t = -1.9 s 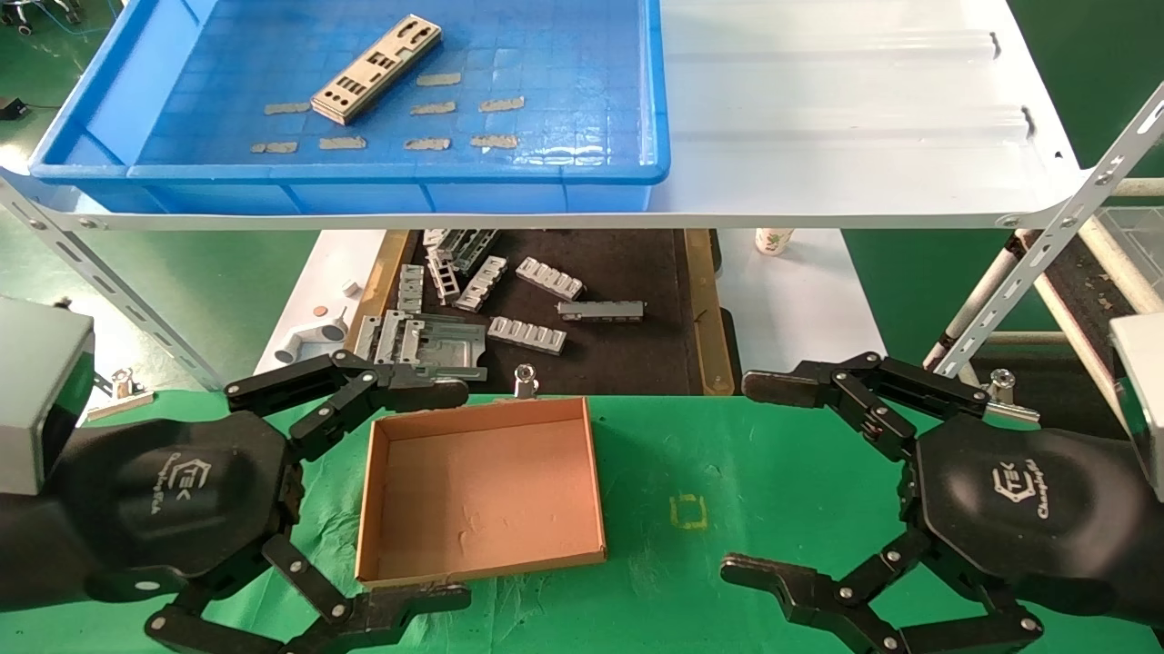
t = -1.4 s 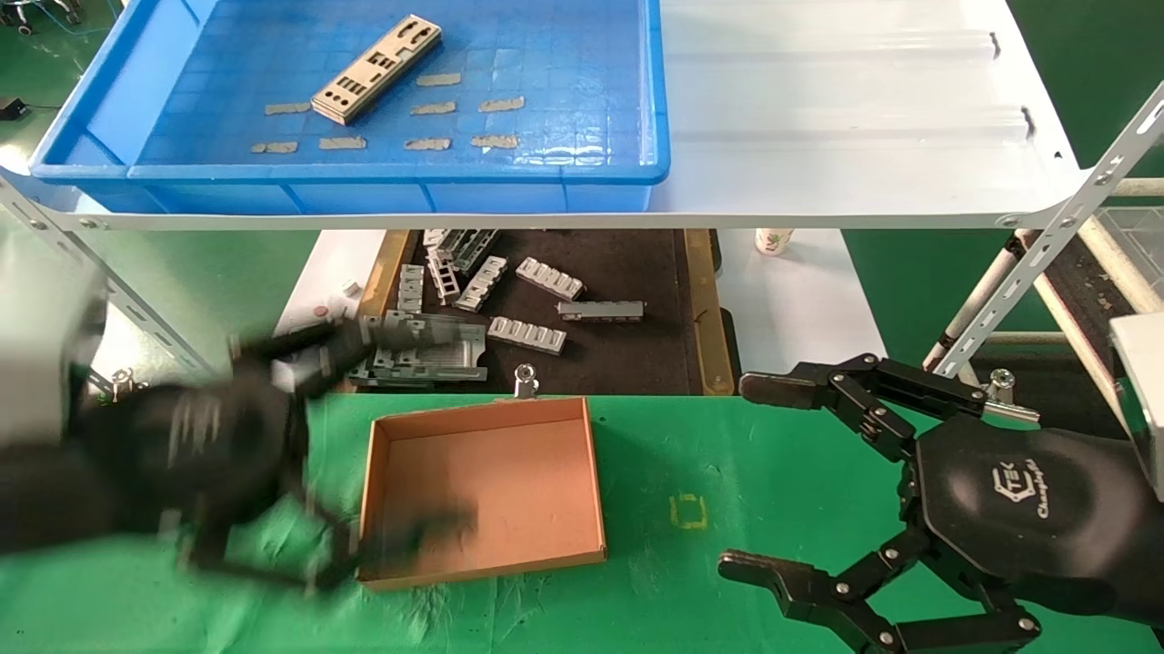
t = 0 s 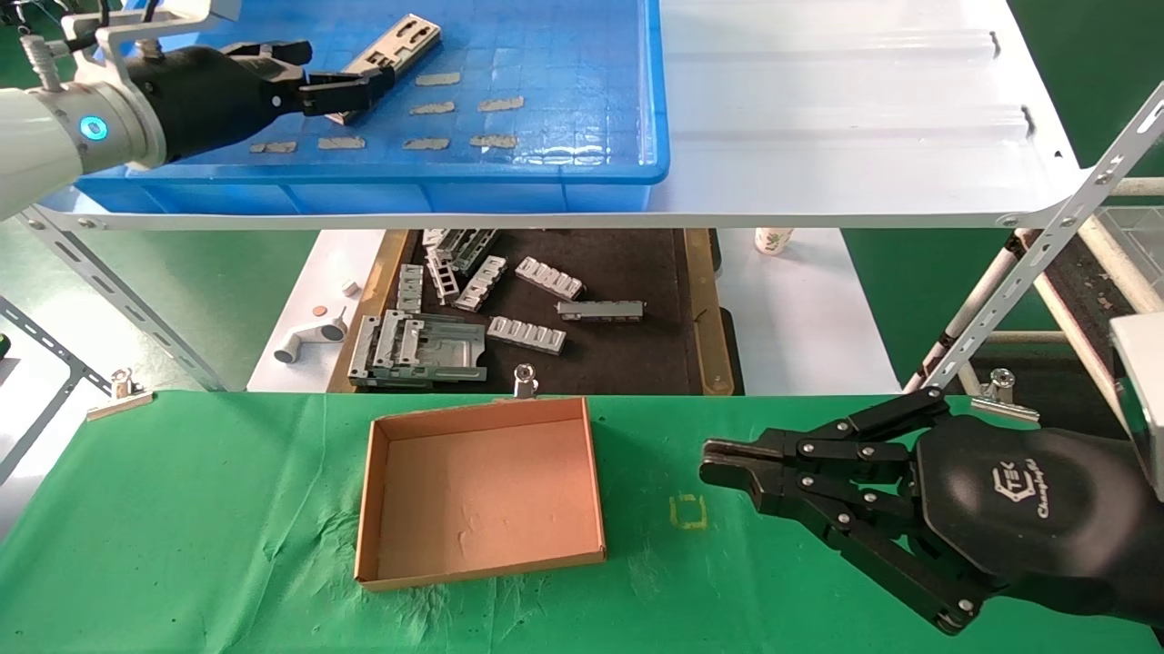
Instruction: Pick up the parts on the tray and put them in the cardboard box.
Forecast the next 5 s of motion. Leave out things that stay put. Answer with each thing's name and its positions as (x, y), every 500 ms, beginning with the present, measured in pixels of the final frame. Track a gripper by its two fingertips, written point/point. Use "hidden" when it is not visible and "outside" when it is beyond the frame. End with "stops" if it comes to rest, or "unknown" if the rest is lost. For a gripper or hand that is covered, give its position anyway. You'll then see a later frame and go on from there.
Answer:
metal I/O shield plate: (376, 67) (376, 67) (376, 67) (375, 60) (369, 44) (363, 27) (369, 42) (376, 61) stops
left gripper: (311, 51)/(393, 76) (320, 55)/(392, 76) (329, 59)/(391, 76) (343, 59)/(385, 71) (339, 43)/(381, 55) (335, 27)/(377, 38) (340, 41)/(382, 53) (344, 59)/(387, 71) (339, 59)/(384, 72) (334, 57)/(384, 69) (330, 50)/(384, 63)

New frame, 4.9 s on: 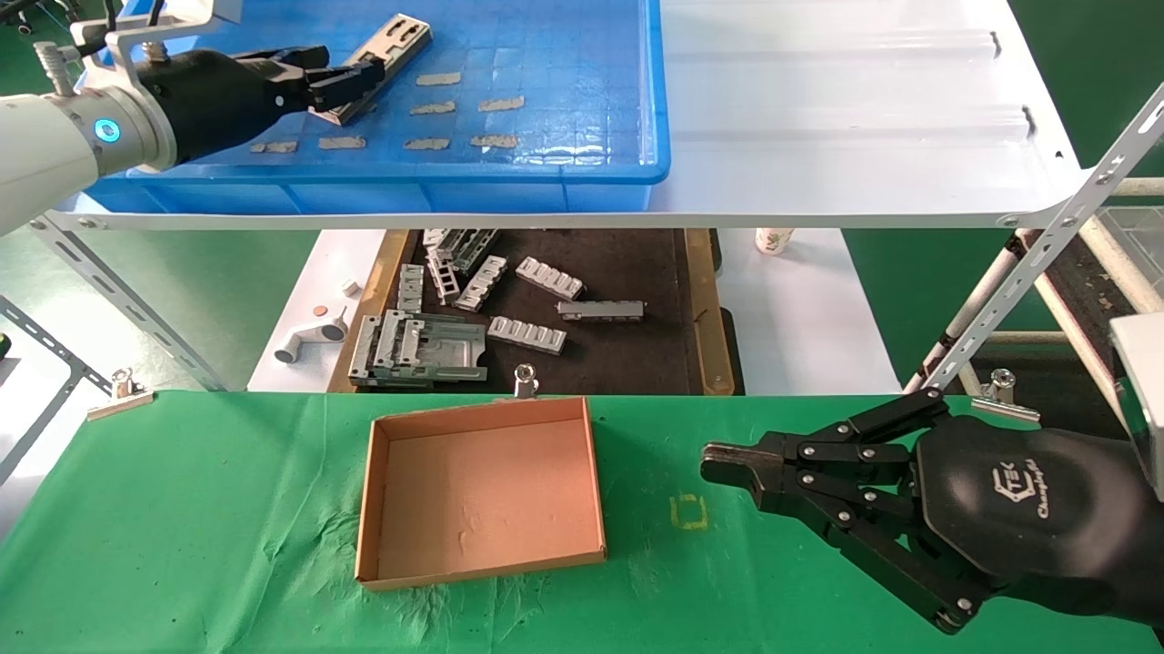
metal I/O shield plate: (371, 65) (370, 49) (368, 33) (404, 79) (495, 216) (497, 483) stops
left gripper: (329, 54)/(384, 67) (335, 34)/(384, 48) (342, 14)/(385, 28) (379, 55)/(408, 84) (462, 187)/(466, 254) (486, 454)/(491, 507) (485, 454)/(493, 499) (484, 452)/(495, 495) (480, 437)/(494, 500) (477, 408)/(499, 498) (482, 380)/(508, 488)
right gripper: (704, 452)/(700, 467) (704, 452)/(700, 467) (704, 452)/(700, 467) (704, 452)/(700, 467) (704, 452)/(700, 467) (704, 452)/(700, 467) (704, 452)/(700, 467) (704, 452)/(700, 467) (704, 452)/(700, 467) (704, 448)/(700, 472) (709, 430)/(698, 496)

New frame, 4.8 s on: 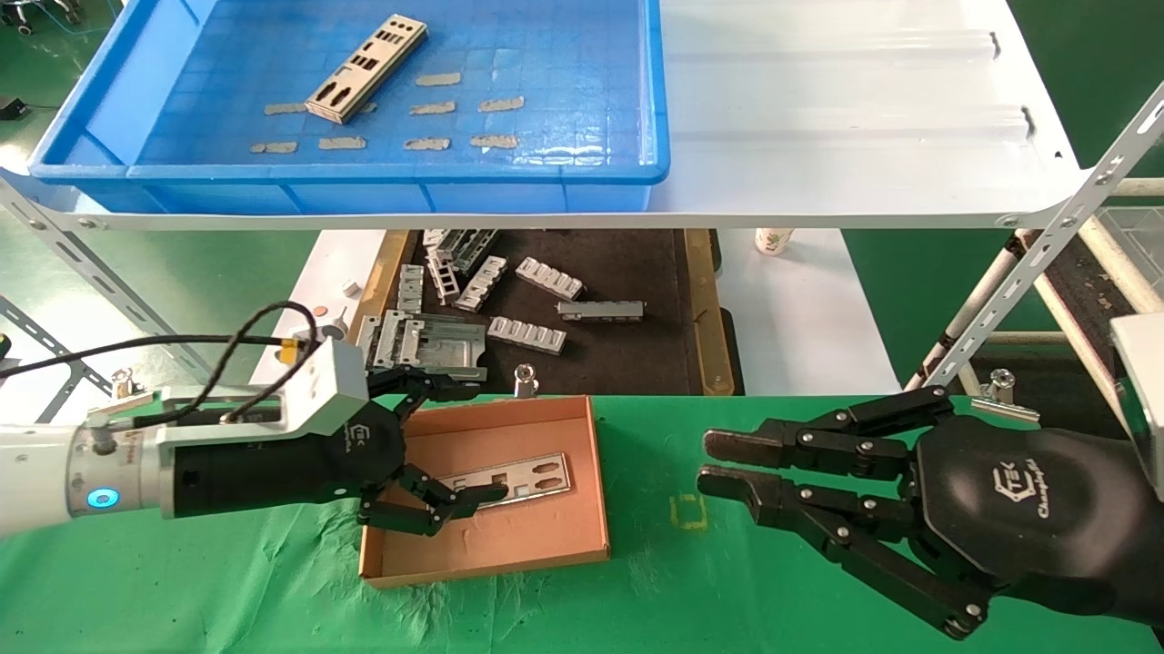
left gripper: (480, 385)/(507, 490) (486, 372)/(509, 485) (477, 367)/(498, 514) (466, 398)/(466, 607) (466, 395)/(468, 602) stops
right gripper: (704, 441)/(698, 480) (717, 412)/(698, 521) (737, 389)/(715, 558) (744, 385)/(722, 569) stops

